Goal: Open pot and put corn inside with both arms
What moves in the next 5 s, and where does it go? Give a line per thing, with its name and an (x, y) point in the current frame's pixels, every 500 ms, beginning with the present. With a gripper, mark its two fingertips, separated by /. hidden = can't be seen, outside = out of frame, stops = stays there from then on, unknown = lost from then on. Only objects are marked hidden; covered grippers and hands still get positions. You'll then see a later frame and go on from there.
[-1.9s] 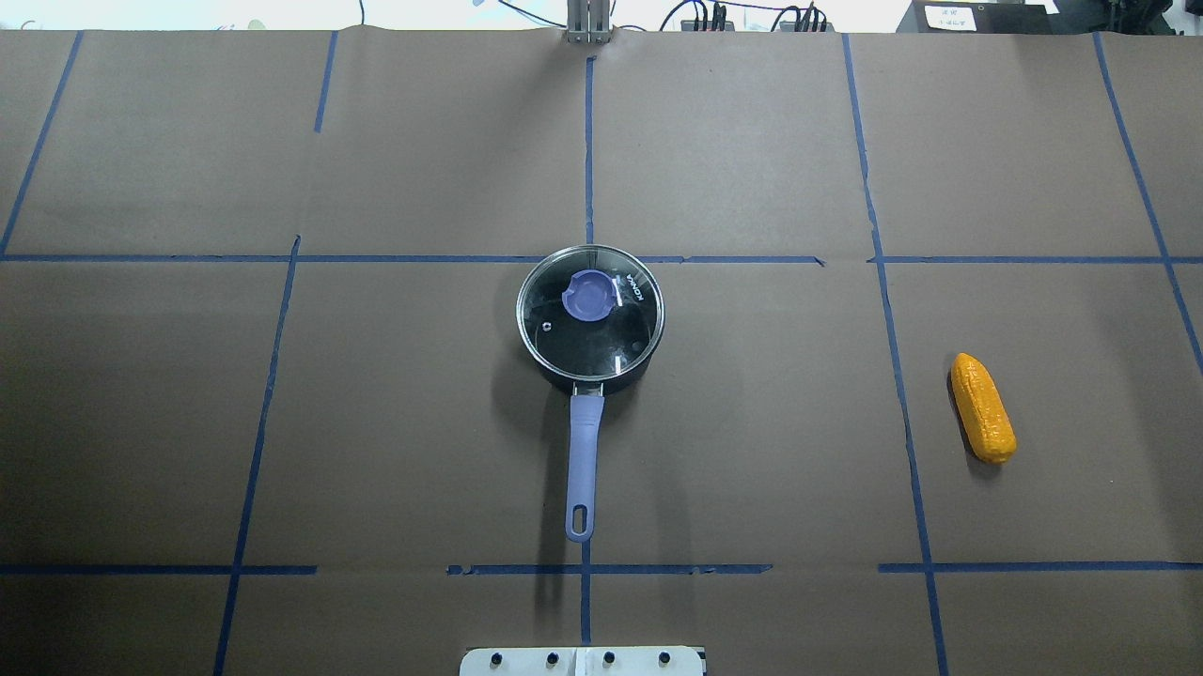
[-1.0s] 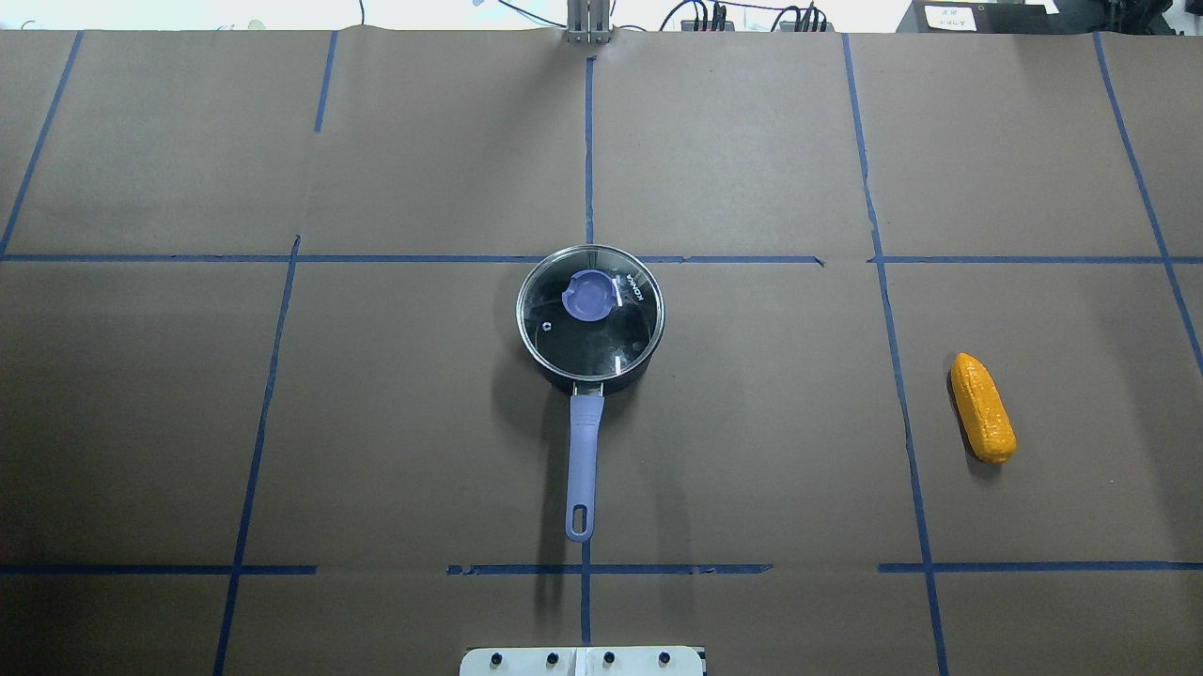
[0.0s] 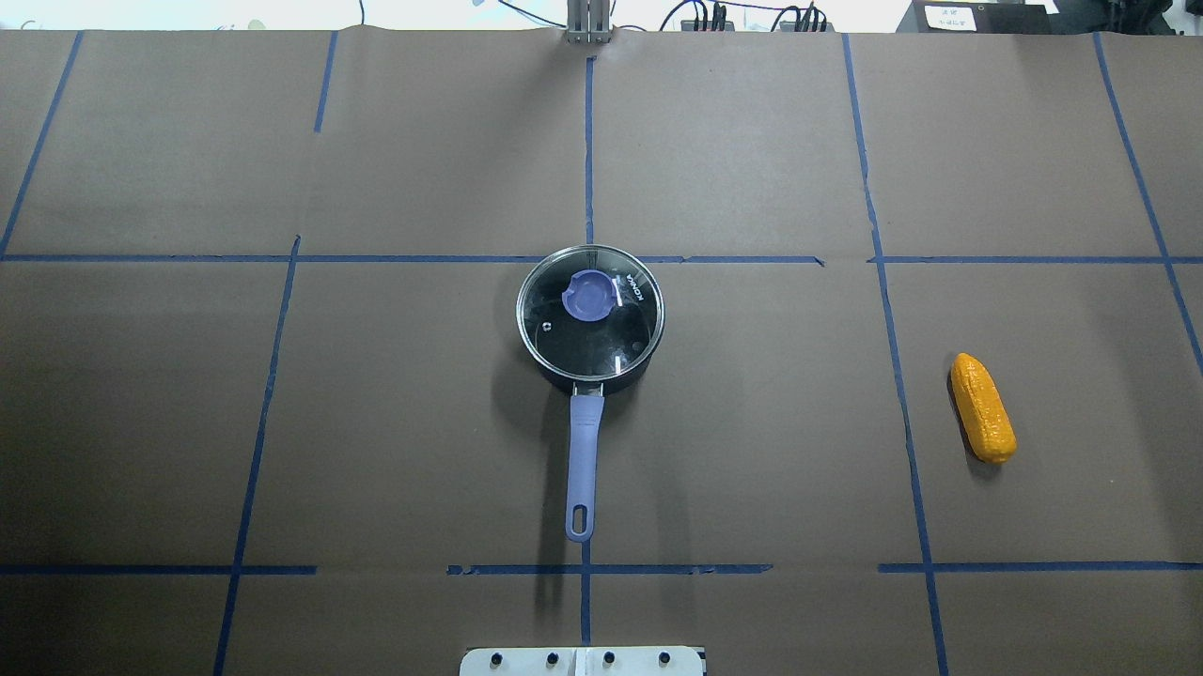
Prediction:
robot's left gripper: outside outside outside/(60, 248) (183, 239)/(274, 240) (386, 269)/(476, 267) (505, 266)/(588, 263) (542, 271)/(620, 268) (547, 284)/(623, 282) (551, 296)/(627, 294) (556, 307)/(631, 306) (567, 311)/(618, 310)

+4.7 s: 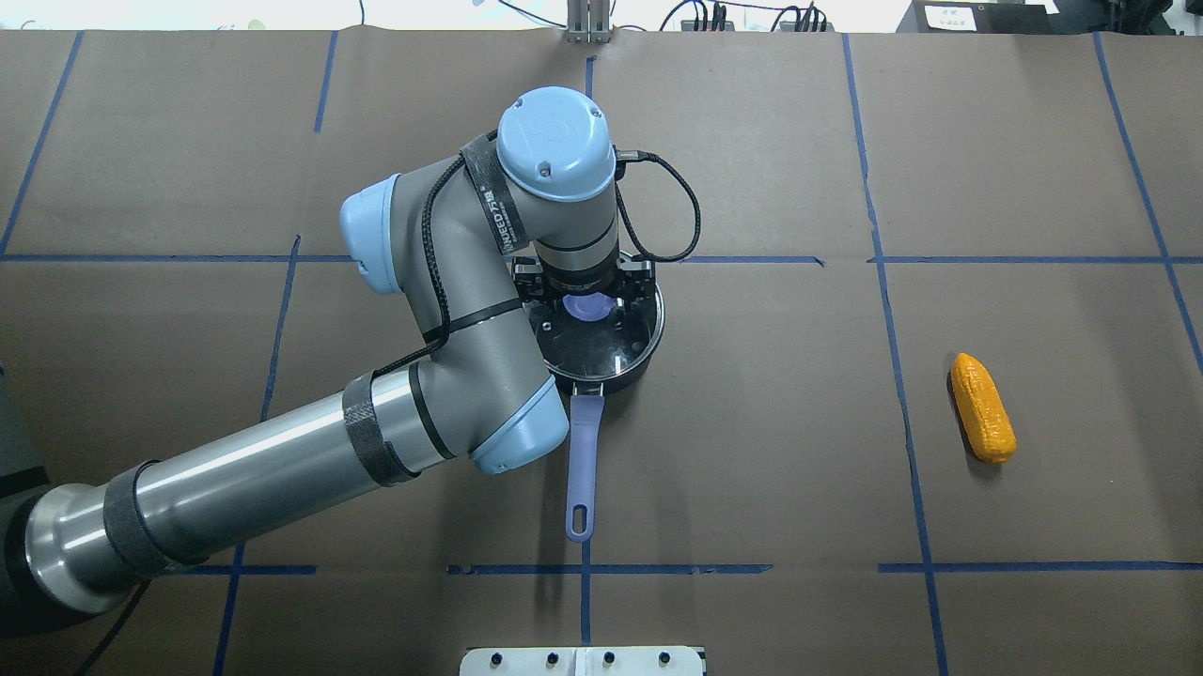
glass lid with purple knob: (590, 310) (590, 309) (589, 307) (567, 288) (495, 280) (437, 288) (380, 311) (378, 318) (376, 330) (373, 343) (376, 346)
robot's left gripper: (559, 308)/(630, 308) (567, 308)/(619, 308) (566, 302)/(621, 301) (522, 277)/(577, 275) (447, 275)/(502, 273) (374, 294)/(430, 295) (349, 311)/(403, 312) (356, 315)/(407, 316) (347, 328)/(397, 329) (352, 340)/(400, 341) (350, 342)/(398, 344)
robot's right gripper: outside outside outside outside outside (1176, 229)/outside (1083, 253)/(1151, 269) (986, 296)/(1055, 310) (947, 331)/(1016, 342) (938, 351)/(1007, 359) (940, 367)/(1009, 374)

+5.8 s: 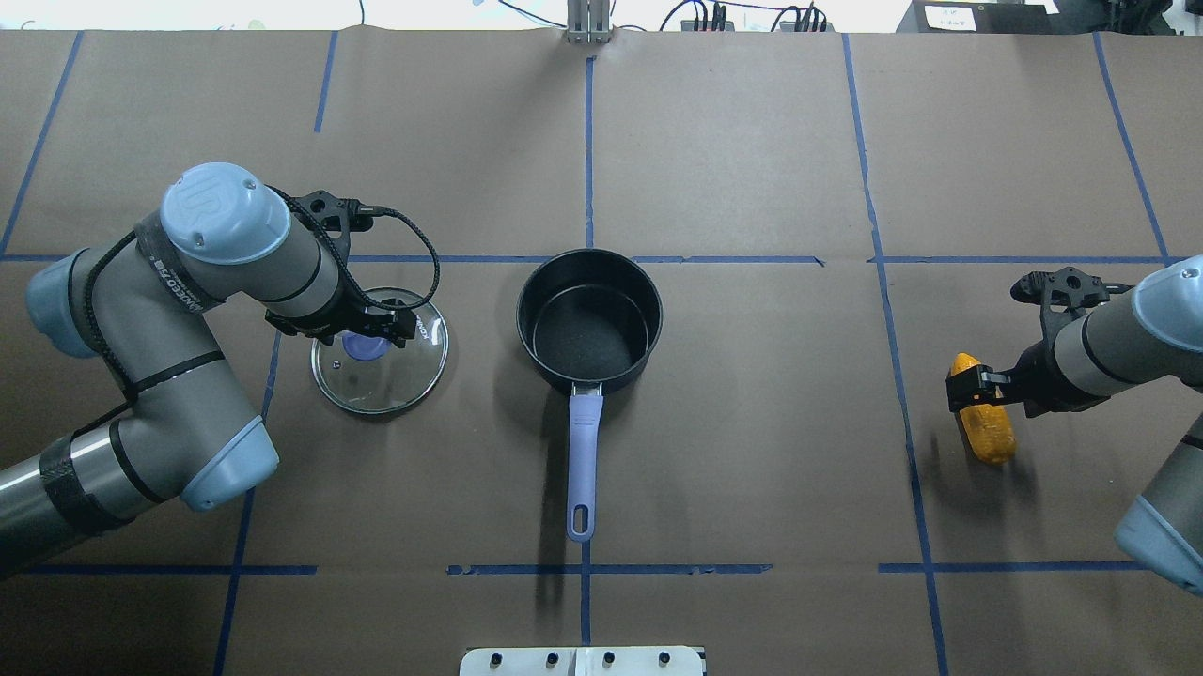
yellow corn cob: (983, 407) (983, 407) (983, 407) (976, 404) (924, 342) (813, 302) (714, 272) (633, 301) (599, 319) (591, 330) (592, 330)
robot's left gripper: (344, 341)/(402, 343) (337, 339)/(407, 342) (337, 338)/(406, 341) (338, 332)/(409, 334) (294, 301)/(366, 298) (222, 276)/(296, 269) (85, 237)/(160, 241) outside/(5, 241) outside outside outside
robot's right gripper: (952, 405)/(1022, 410) (953, 416)/(1023, 420) (954, 419)/(1011, 422) (957, 413)/(986, 414) (925, 364)/(955, 366) (810, 298)/(842, 300) (690, 287)/(723, 291) (606, 307)/(638, 312) (574, 302)/(608, 307) (548, 285)/(624, 300) (641, 251)/(719, 267)

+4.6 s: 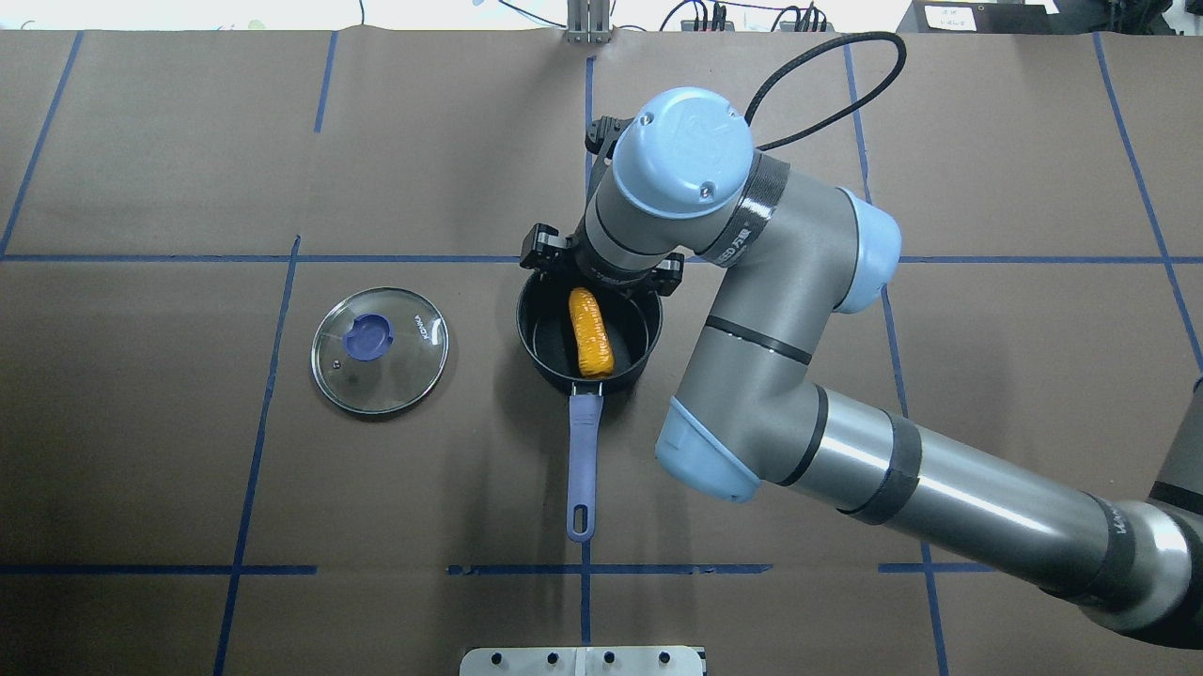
robot's right gripper: (548, 281)/(625, 296) (668, 248)/(745, 261) (881, 226)/(955, 220) (1038, 228)/(1107, 215) (1171, 248)/outside outside outside outside stops

